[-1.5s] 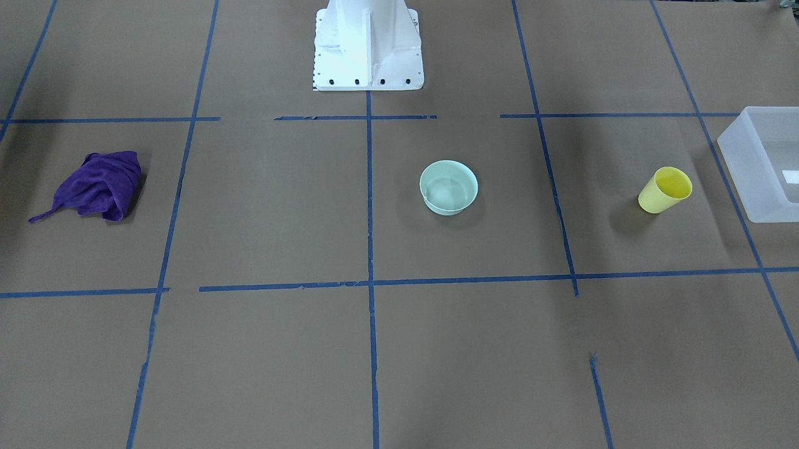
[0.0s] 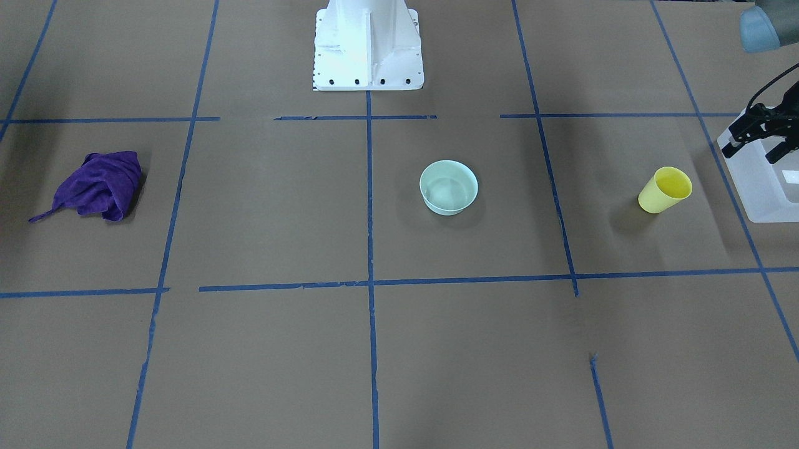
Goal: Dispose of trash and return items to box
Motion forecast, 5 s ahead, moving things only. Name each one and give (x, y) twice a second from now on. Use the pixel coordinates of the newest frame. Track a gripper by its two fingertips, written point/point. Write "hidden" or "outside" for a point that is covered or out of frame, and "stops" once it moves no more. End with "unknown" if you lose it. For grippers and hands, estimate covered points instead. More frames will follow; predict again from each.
yellow cup: (664, 190) (664, 190) (664, 190) (663, 190) (662, 190) (660, 188) (656, 168) (665, 147) (721, 143) (788, 150) hidden
robot's left gripper: (770, 161)/(728, 156) (737, 169)/(699, 165) (719, 179)/(681, 177) (709, 190)/(672, 188) (692, 193)/(661, 190) (678, 193)/(669, 192) (666, 175)/(664, 175) (675, 151)/(673, 150) (725, 148)/(724, 148) outside outside
robot's right gripper: outside outside outside outside outside outside outside outside (8, 191)/outside (81, 187)/(37, 187) (124, 177)/(80, 179)

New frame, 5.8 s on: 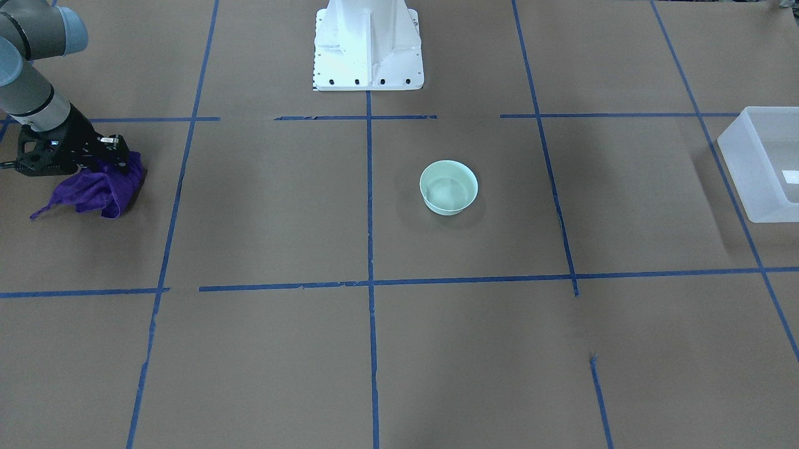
purple cloth: (100, 185) (104, 178) (104, 171) (58, 160) (34, 153) (14, 151) (6, 160) (3, 167) hidden hidden hidden
robot's left gripper: outside outside outside outside outside outside (798, 162)/(796, 162) outside/(789, 162) outside outside outside/(783, 171)
robot's right gripper: (128, 170)/(101, 171) (111, 166)/(109, 166) (94, 150)/(92, 150) (52, 134)/(49, 134) (6, 119)/(3, 120) outside outside outside outside outside outside

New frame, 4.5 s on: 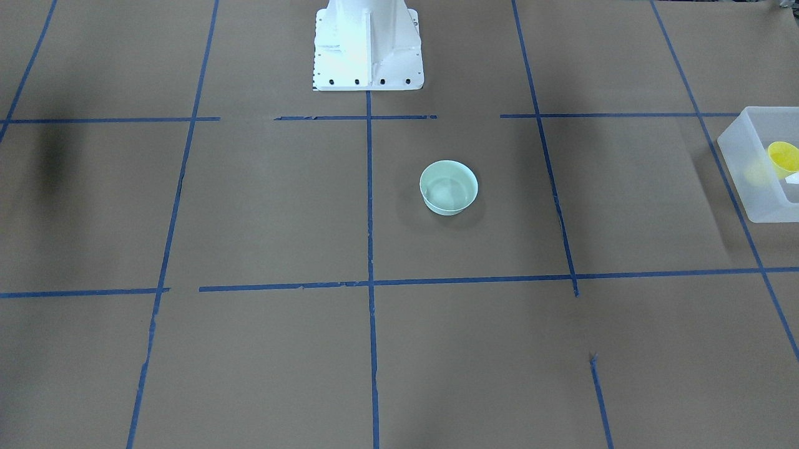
pale green bowl: (448, 187) (448, 187) (448, 187) (448, 187) (448, 187) (448, 187) (448, 187) (448, 187) (455, 177) (477, 171) (558, 185)
robot's left gripper: outside outside/(776, 173) (710, 192)/(664, 190) (618, 187)/(576, 187) (562, 173)/(522, 174) (512, 171)/(474, 174) (496, 180)/(460, 185) (484, 184)/(458, 188) (469, 182)/(468, 182) (492, 168)/(491, 168) (559, 189)/(558, 189)

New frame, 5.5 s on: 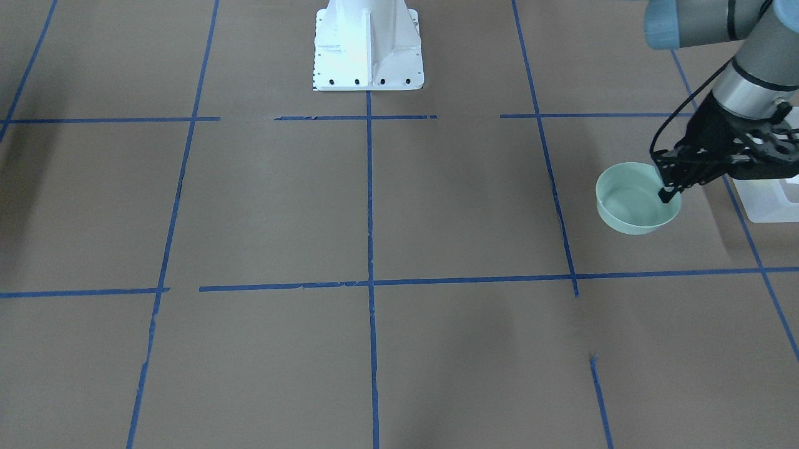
robot's left gripper: (662, 200)/(661, 200) (772, 200)/(770, 200) outside outside outside outside outside outside outside outside outside

